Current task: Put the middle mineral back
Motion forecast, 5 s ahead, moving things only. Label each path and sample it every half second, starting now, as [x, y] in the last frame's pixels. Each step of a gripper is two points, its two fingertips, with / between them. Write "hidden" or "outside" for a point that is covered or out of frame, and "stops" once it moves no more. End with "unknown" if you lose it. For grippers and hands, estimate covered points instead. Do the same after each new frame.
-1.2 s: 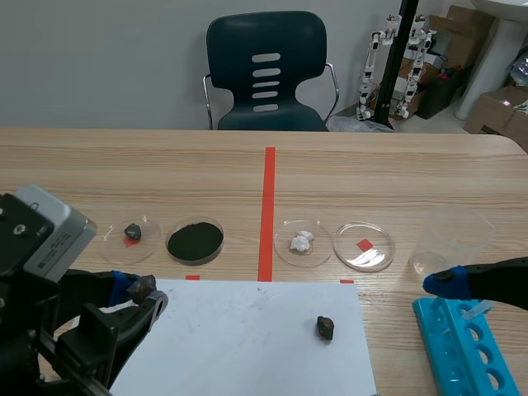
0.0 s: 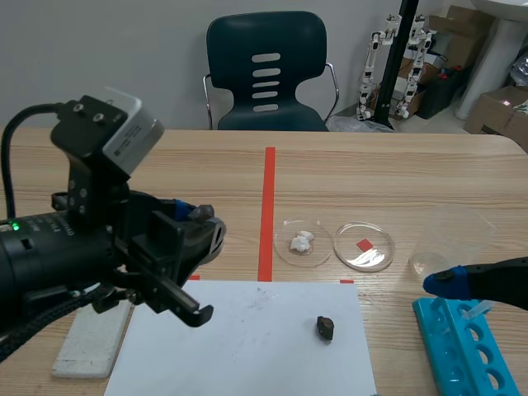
brownish-gray mineral rock: [201, 215] hidden hidden hidden hidden [233, 314] stops
robot's left gripper: [207, 218]/[220, 225] [233, 247]/[245, 247] [223, 279]/[235, 278] [222, 309]/[234, 308] [230, 308]/[242, 308] [233, 312]/[245, 312] [227, 311]/[252, 310] [219, 311]/[261, 309] [215, 312]/[283, 308] [216, 307]/[282, 302] [206, 296]/[273, 293]

